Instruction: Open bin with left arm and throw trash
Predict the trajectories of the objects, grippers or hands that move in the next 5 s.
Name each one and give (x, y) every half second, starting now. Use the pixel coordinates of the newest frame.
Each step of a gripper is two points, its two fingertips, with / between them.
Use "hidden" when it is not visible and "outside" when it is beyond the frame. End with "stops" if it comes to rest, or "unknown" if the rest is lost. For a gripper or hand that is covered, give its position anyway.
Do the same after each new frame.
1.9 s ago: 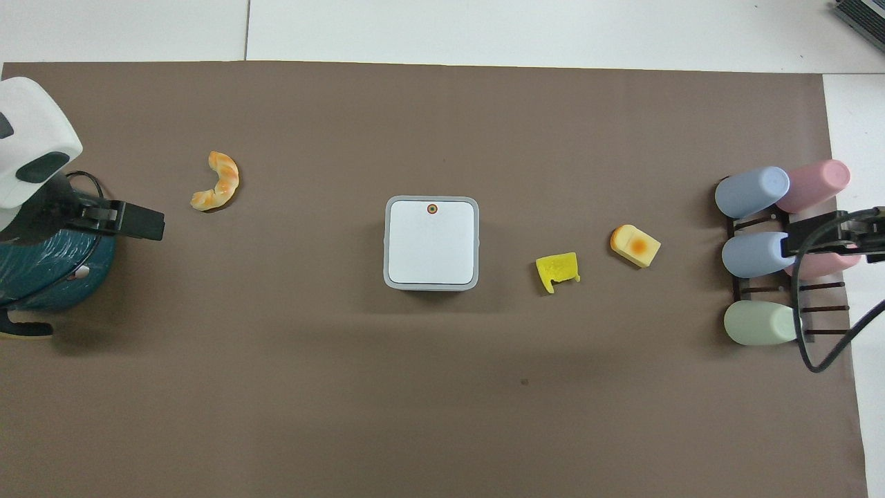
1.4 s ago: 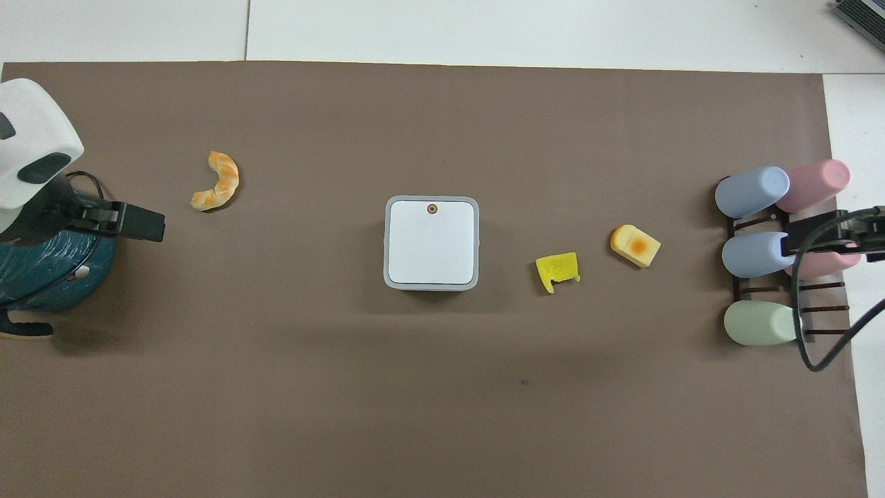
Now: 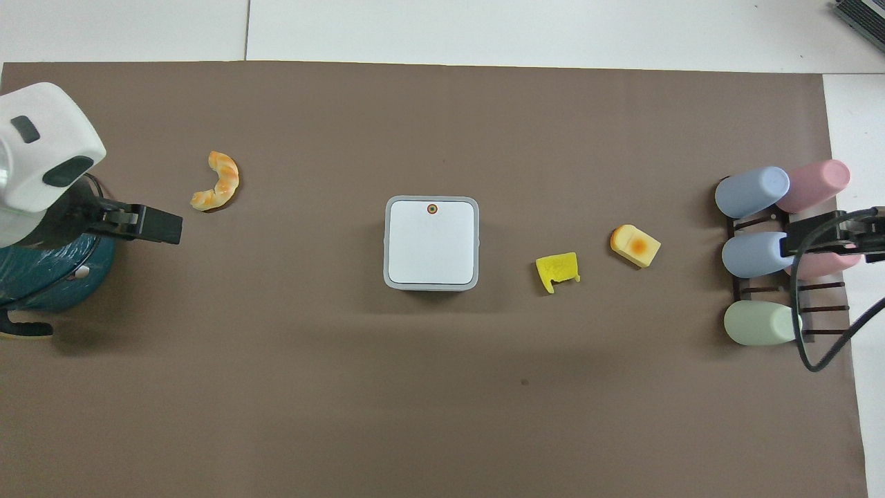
robot's left gripper: (172, 232)/(94, 223) (281, 238)/(218, 234) (351, 234)/(336, 235) (397, 209)/(389, 210) (408, 195)/(399, 197) (414, 197)/(413, 197) (426, 200)/(426, 200) (428, 206)/(427, 206) (430, 209)/(429, 209) (430, 208)/(430, 208) (426, 202)/(426, 202)
robot's right gripper: (868, 252)/(787, 248) (868, 252)/(787, 248) (867, 253)/(786, 248) (851, 243)/(774, 238) (810, 222)/(741, 219) (737, 203)/(676, 205) (699, 194)/(645, 207) (678, 200)/(630, 221) (653, 214)/(617, 245) (645, 224)/(615, 254) (628, 241)/(620, 248)

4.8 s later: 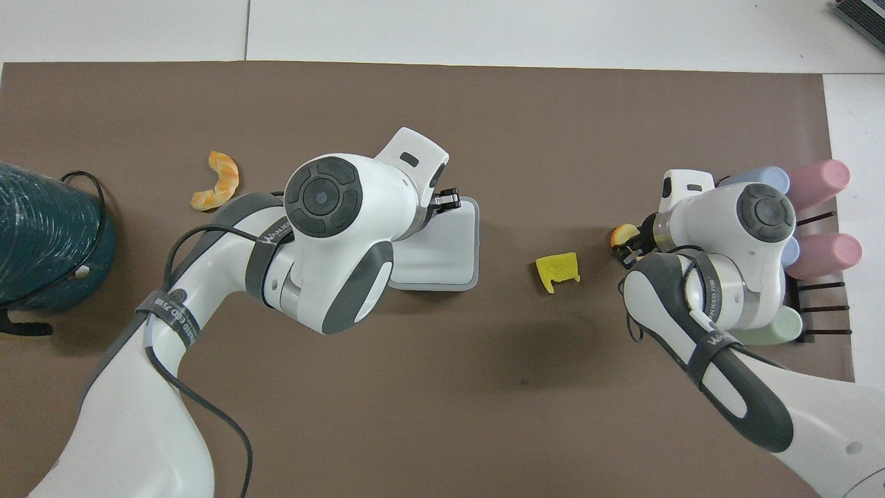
curved orange pastry piece: (217, 181) hidden (217, 181) (217, 181) (217, 181) (217, 181) (217, 181) (217, 181) (220, 180) (235, 160) (317, 192)
bread chunk: (635, 245) (640, 237) (625, 203) (537, 205) (462, 222) (443, 232) (442, 236) (429, 227) (425, 219) stops
robot's left gripper: (432, 206)/(431, 206) (388, 197)/(388, 197) (299, 162)/(289, 164) (256, 146)/(208, 152) (239, 151)/(191, 151) (245, 154)/(203, 150) (237, 162)/(198, 156) (243, 178)/(211, 174) (233, 178)/(226, 177) (251, 155)/(247, 155) (329, 179)/(326, 179)
robot's right gripper: (637, 232)/(617, 250) (633, 235)/(628, 238) (622, 198)/(616, 199) (533, 194)/(528, 195) (462, 211)/(457, 211) (447, 218)/(441, 218) (461, 219)/(427, 218) (459, 228)/(403, 227) (468, 217)/(411, 213) (582, 178)/(524, 177) (615, 226)/(569, 242)

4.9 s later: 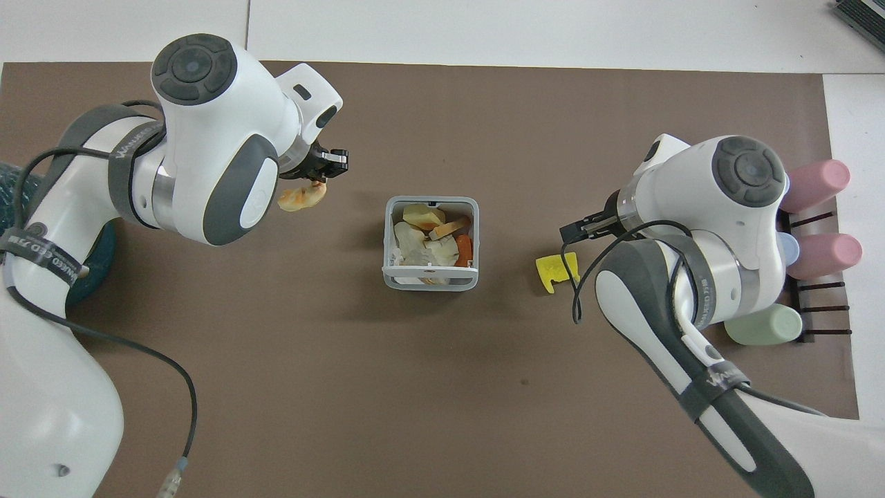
curved orange pastry piece: (304, 187) (409, 226) (427, 235) (430, 241) (428, 237) (427, 237) (427, 237) (427, 237) (424, 239) (421, 241) (418, 242)
yellow scrap: (557, 270) (557, 270) (557, 270) (557, 268) (558, 232) (516, 208) (448, 231) (437, 238) (440, 241) (438, 241) (445, 247)
robot's left gripper: (322, 175)/(319, 175) (410, 212)/(406, 212) (432, 217)/(422, 219) (454, 216)/(410, 224) (367, 180)/(321, 191) (211, 176)/(160, 178) (139, 191)/(82, 186) (143, 225)/(84, 219) (150, 219)/(75, 212) (151, 205)/(75, 198) (152, 205)/(76, 197)
robot's right gripper: (618, 220)/(570, 236) (597, 247)/(555, 264) (579, 257)/(561, 265) (567, 260)/(566, 260) (569, 231)/(569, 231) (537, 201)/(537, 201) (460, 230)/(459, 230) (452, 234)/(452, 234) (454, 236)/(453, 236) (462, 234)/(445, 235) (481, 221)/(427, 223)

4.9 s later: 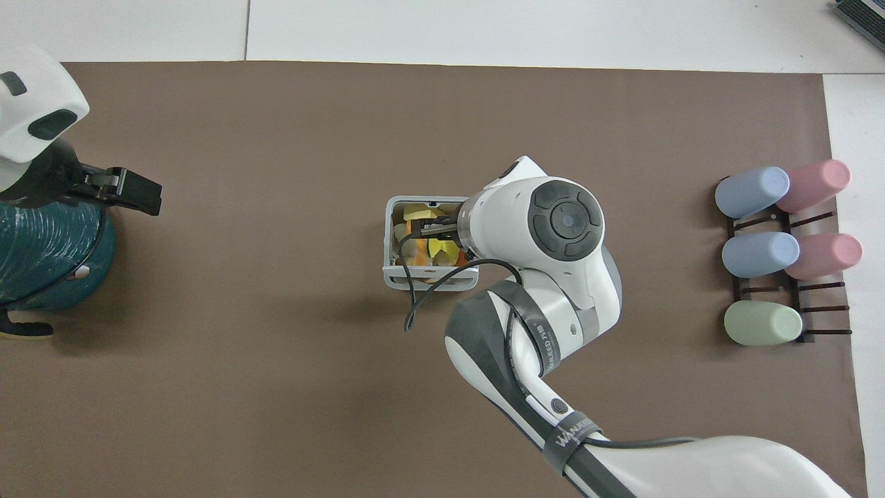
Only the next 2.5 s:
robot's right gripper: (475, 227)/(428, 229) (509, 195)/(450, 194) (661, 170)/(595, 166) (778, 195)/(703, 189) outside/(802, 217) (872, 227)/(790, 222)

